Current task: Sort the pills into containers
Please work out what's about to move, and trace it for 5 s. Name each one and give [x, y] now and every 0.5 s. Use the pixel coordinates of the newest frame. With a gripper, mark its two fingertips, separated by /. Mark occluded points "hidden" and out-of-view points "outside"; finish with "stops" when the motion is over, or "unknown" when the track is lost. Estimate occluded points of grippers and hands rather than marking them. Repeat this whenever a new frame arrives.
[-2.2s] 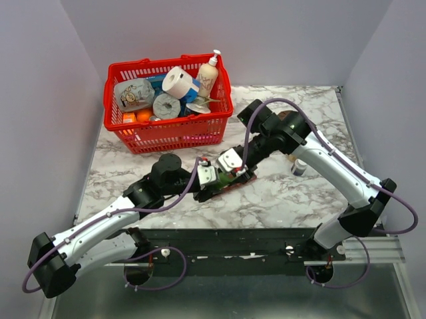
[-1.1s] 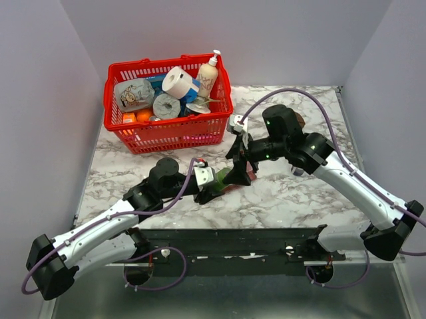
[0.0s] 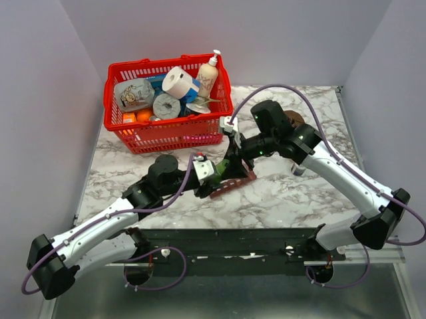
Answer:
green pill bottle: [220, 171] [224, 175] [226, 175] [225, 180] [223, 184] [222, 183] [222, 182] [222, 181] [219, 184] stops
green bottle cap: [228, 164] [234, 170] [236, 171] [233, 177] [227, 181] [226, 180] [226, 177] [231, 173] [253, 163] hidden hidden
robot's left gripper: [221, 172]/[225, 185] [224, 174]/[227, 188] [228, 173]/[230, 188] [231, 183]/[232, 197] [227, 187]/[228, 201] [228, 186]/[229, 200] [228, 184]/[231, 197] [226, 183]/[228, 196] [222, 184]/[225, 197] stops
robot's right gripper: [221, 177]/[221, 165] [232, 181]/[224, 167] [235, 180]/[226, 167] [232, 188]/[221, 174] [234, 194]/[223, 171] [228, 196]/[217, 168] [223, 190]/[216, 171] [222, 184]/[218, 169] [251, 162]/[253, 149] [270, 170]/[277, 162] [274, 174]/[280, 166]

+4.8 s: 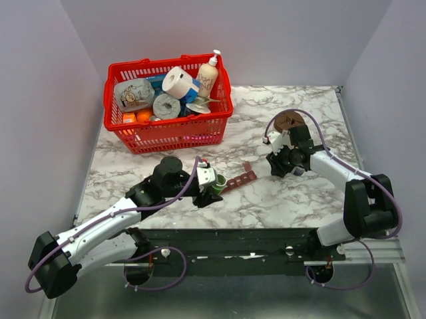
green pill bottle: [218, 185] [218, 185] [219, 186] [222, 186] [224, 183] [226, 182] [223, 181] [224, 177] stops
robot's left gripper: [221, 185]/[224, 198] [221, 185]/[224, 198] [222, 186]/[224, 199] [225, 189]/[227, 202] [229, 187]/[231, 199] [231, 184]/[233, 197] [226, 180]/[230, 197] [224, 172]/[230, 192] [225, 174]/[231, 190] stops
robot's right gripper: [273, 172]/[279, 164] [274, 177]/[282, 168] [270, 175]/[279, 156] [246, 189]/[237, 163] [235, 196]/[225, 171] [227, 192]/[220, 173] [224, 186]/[220, 173] [227, 180]/[223, 168] stops

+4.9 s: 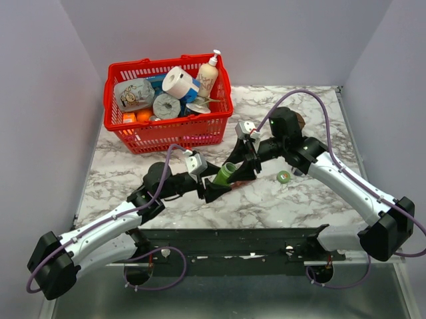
green pill bottle: [224, 175] [224, 175] [224, 173] [216, 168] [201, 156] [176, 133] [183, 115] [199, 122] [210, 141] [215, 154] [230, 167]
robot's left gripper: [226, 171]/[232, 188] [229, 175]/[233, 187] [227, 174]/[231, 186] [225, 174]/[229, 187] [216, 164]/[221, 178] [180, 126]/[187, 140] [193, 106]/[194, 112] [206, 107]/[213, 121] [219, 140]/[219, 148] [220, 153]/[222, 167] [224, 170]/[226, 182]
robot's right gripper: [226, 180]/[222, 167] [226, 179]/[222, 166] [226, 179]/[222, 166] [227, 181]/[222, 164] [257, 151]/[259, 123] [258, 163]/[263, 142] [258, 160]/[264, 139] [259, 159]/[265, 138] [260, 158]/[266, 138] [263, 154]/[272, 133] [276, 143]/[291, 126]

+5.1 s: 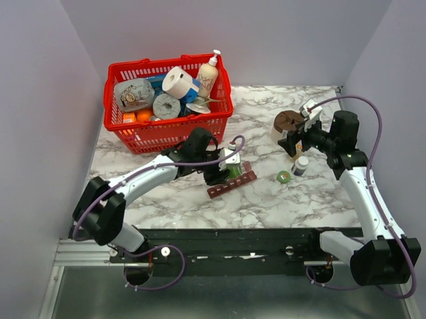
green pill bottle: [233, 170] [239, 171] [240, 174] [239, 175] [238, 175] [239, 175] [239, 175] [241, 175] hidden hidden hidden
robot's left gripper: [227, 170]/[228, 182] [234, 169]/[235, 180] [236, 170]/[237, 181] [235, 172]/[237, 182] [235, 171]/[237, 182] [235, 172]/[236, 183] [234, 171]/[235, 183] stops
robot's right gripper: [279, 141]/[296, 126] [290, 137]/[310, 126] [293, 137]/[312, 127] [295, 138]/[315, 128] stops

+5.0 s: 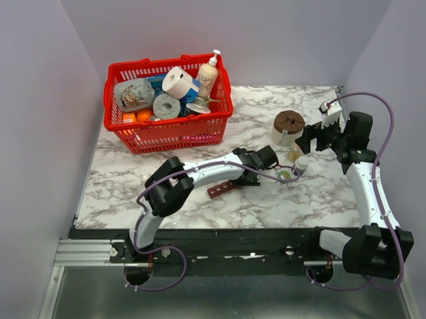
green pill bottle: hidden hidden hidden hidden hidden [222, 190] [219, 192] [221, 196] [230, 194] stops
green bottle cap: [284, 177] [284, 177] [284, 177] [284, 177] [284, 177] [284, 177] hidden [272, 169] [249, 177] [243, 186] [242, 185]
robot's left gripper: [235, 168]/[235, 180] [231, 168]/[232, 180] [228, 171]/[233, 183] [229, 171]/[236, 184] [231, 176]/[236, 191] [226, 186]/[229, 200] [224, 187]/[228, 201] [227, 191]/[230, 204] [236, 190]/[238, 204] [235, 193]/[237, 206] [235, 194]/[237, 207]
robot's right gripper: [297, 140]/[316, 131] [295, 140]/[314, 132] [290, 145]/[306, 133] [286, 170]/[292, 147] [285, 181]/[282, 158] [283, 184]/[278, 163] [285, 185]/[282, 169] [275, 177]/[273, 166] [250, 185]/[245, 171] [244, 195]/[237, 182] [245, 192]/[239, 179]

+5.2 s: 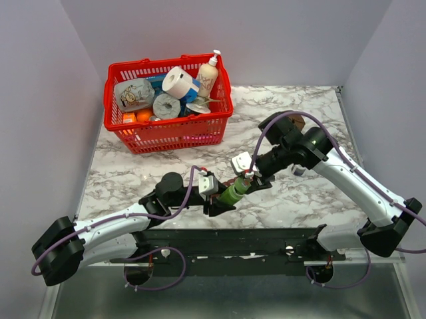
green pill bottle: [231, 195] [232, 194] [229, 189] [223, 179] [220, 173] [227, 180] [231, 188] [229, 183] [229, 178] [230, 175] [231, 185]
green bottle cap: [242, 185] [242, 187] [237, 181] [231, 171] [227, 163] [236, 172] [240, 182] [236, 177] [235, 172] [235, 169] [236, 180]
robot's left gripper: [235, 193]/[237, 207] [236, 192]/[238, 206] [233, 192]/[235, 205] [223, 179]/[228, 191] [221, 165]/[228, 177] [231, 177]/[234, 191] [235, 185]/[235, 199] [233, 184]/[234, 197] [227, 164]/[234, 175] [232, 163]/[238, 176] [236, 188]/[236, 203]
robot's right gripper: [245, 192]/[239, 178] [243, 196]/[236, 183] [239, 195]/[233, 182] [227, 184]/[227, 171] [220, 175]/[225, 161] [246, 184]/[234, 156] [248, 199]/[231, 176] [237, 192]/[229, 177] [225, 171]/[227, 158] [227, 171]/[228, 147] [247, 193]/[231, 166]

